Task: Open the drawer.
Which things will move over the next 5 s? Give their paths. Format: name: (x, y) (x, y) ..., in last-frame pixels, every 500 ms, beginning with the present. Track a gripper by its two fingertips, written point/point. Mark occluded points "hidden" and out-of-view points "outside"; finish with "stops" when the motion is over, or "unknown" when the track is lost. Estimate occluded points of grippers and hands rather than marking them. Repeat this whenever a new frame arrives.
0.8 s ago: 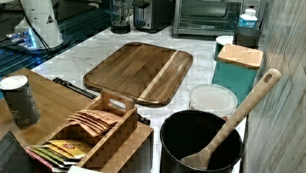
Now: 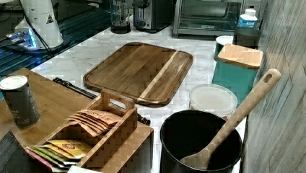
wooden drawer with black handle: (64, 129) (64, 129) (64, 129) (64, 129) (64, 129) (64, 129) (64, 129) (65, 128) (66, 128) (75, 121) (90, 109)
black robot gripper: outside outside (121, 77)/(150, 69) (115, 81)/(143, 73) (104, 86)/(132, 78) (94, 92)/(122, 84) (90, 100)/(120, 95) (92, 100)/(121, 95) (93, 100)/(123, 96) (102, 95)/(131, 91) (115, 85)/(142, 82)

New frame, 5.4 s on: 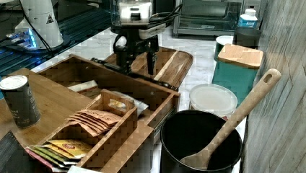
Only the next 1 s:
wooden drawer with black handle: (101, 100) (115, 90) (115, 90)
black robot gripper: (125, 78)/(151, 75) (141, 69)/(162, 67) (141, 69)/(162, 68)

